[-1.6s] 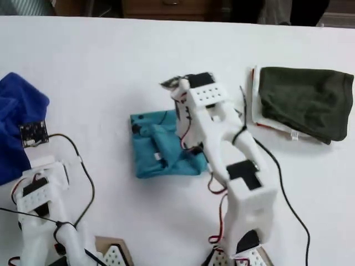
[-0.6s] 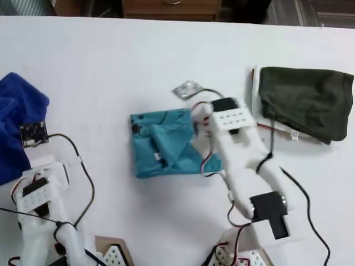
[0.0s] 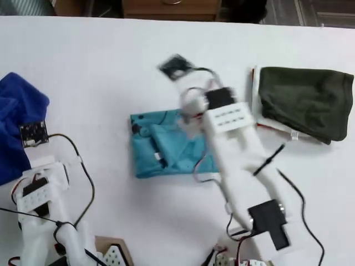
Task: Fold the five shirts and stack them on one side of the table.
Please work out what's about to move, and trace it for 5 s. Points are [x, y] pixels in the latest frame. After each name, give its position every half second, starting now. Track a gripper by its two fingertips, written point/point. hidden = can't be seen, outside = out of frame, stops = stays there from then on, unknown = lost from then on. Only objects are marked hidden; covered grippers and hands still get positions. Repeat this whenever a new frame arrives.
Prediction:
right gripper: [190, 129]/[195, 126] [183, 132]/[189, 129] [176, 136]/[182, 133] [174, 138]/[180, 136] [189, 137]/[195, 135] [205, 137]/[211, 134] [218, 134]/[224, 132] [208, 133]/[213, 131] [164, 134]/[169, 131] [143, 122]/[148, 119] [138, 116]/[143, 113]

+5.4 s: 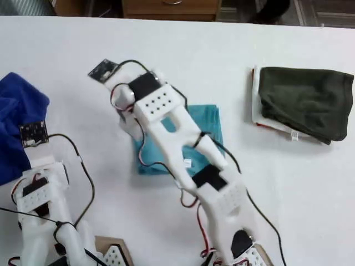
teal shirt: [179, 140] [181, 140] [184, 140] [184, 140] [183, 140] [181, 140] [181, 140] [185, 136] [213, 114] [270, 84] [289, 89]
right gripper: [135, 132]/[140, 128] [155, 150]/[160, 146] [180, 155]/[185, 152] [196, 140]/[202, 138] [204, 134]/[216, 132] [203, 136]/[221, 133] [207, 139]/[220, 135] [212, 132]/[217, 130] [225, 104]/[230, 102] [274, 84]/[278, 84] [313, 88]/[317, 89]

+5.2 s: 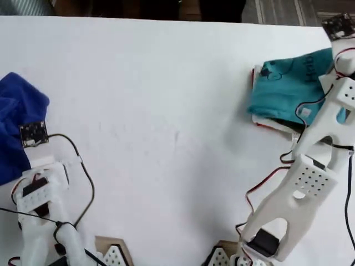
teal shirt: [297, 90] [299, 95] [301, 98] stops
right gripper: [328, 90]/[333, 91] [330, 88]/[340, 91] [326, 89]/[339, 94] [320, 102]/[331, 107] [331, 113]/[339, 117] [352, 105]/[354, 109] [302, 142]/[306, 144] [252, 179]/[258, 178] [238, 185]/[245, 184] [236, 185]/[242, 183] [236, 185]/[242, 183]

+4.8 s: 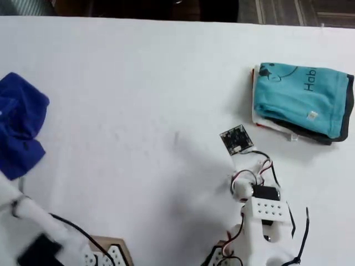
dark blue shirt: [13, 126] [13, 126] [13, 126] [13, 126] [14, 123] [26, 118] [77, 126] [128, 135] stops
left gripper: outside outside outside outside outside outside outside [139, 114]/[128, 109] [34, 127]/[26, 129] outside outside
right gripper: [236, 185]/[242, 183] [236, 185]/[242, 183] [236, 185]/[242, 183] [236, 185]/[242, 183] [236, 185]/[242, 183] [236, 185]/[242, 183] [236, 185]/[242, 183] [236, 185]/[242, 183] [231, 170]/[237, 168] [176, 155]/[183, 150] [106, 147]/[114, 139]

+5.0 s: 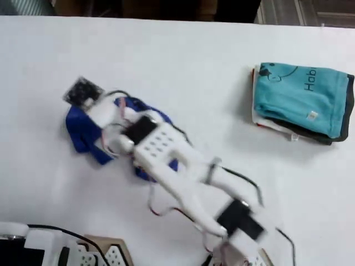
dark blue shirt: [128, 135] [128, 135] [128, 135] [128, 133] [129, 130] [146, 116] [169, 112] [170, 122] stops
left gripper: outside outside outside outside outside [12, 170]/[7, 173] [51, 146]/[46, 149] [85, 135]/[80, 136] [80, 141]/[75, 141] [76, 143]/[71, 144] [76, 141]/[71, 142]
right gripper: [106, 147]/[114, 139] [82, 149]/[94, 134] [86, 147]/[96, 134] [106, 131]/[110, 127] [125, 109]/[129, 106] [163, 75]/[168, 72] [204, 85]/[215, 82] [220, 127]/[236, 123] [217, 119]/[234, 115] [219, 113]/[234, 111] [215, 114]/[227, 112]

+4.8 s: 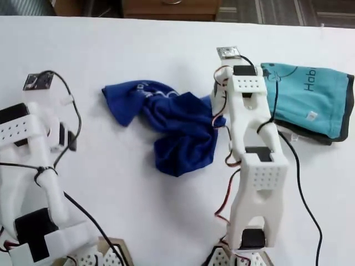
dark blue shirt: [171, 122] [170, 122] [173, 122] [181, 120] [189, 118] [201, 126] [219, 147] [224, 152] [226, 153] [228, 153] [212, 141]
left gripper: [76, 142]/[71, 143] [75, 140]/[70, 142] [76, 140]/[71, 141] [78, 140]/[73, 141] [81, 141]/[76, 142] [99, 141]/[93, 140] [140, 141]/[132, 137] [170, 154]/[158, 136] [176, 142]/[167, 128] [178, 123]/[173, 118] [142, 90]/[138, 87]
right gripper: [217, 115]/[231, 112] [212, 114]/[220, 112] [213, 111]/[219, 110] [225, 108]/[230, 107] [237, 104]/[242, 103] [249, 117]/[254, 117] [261, 154]/[266, 155] [259, 165]/[265, 166] [261, 167]/[267, 167] [265, 168]/[271, 168] [270, 150]/[275, 151]

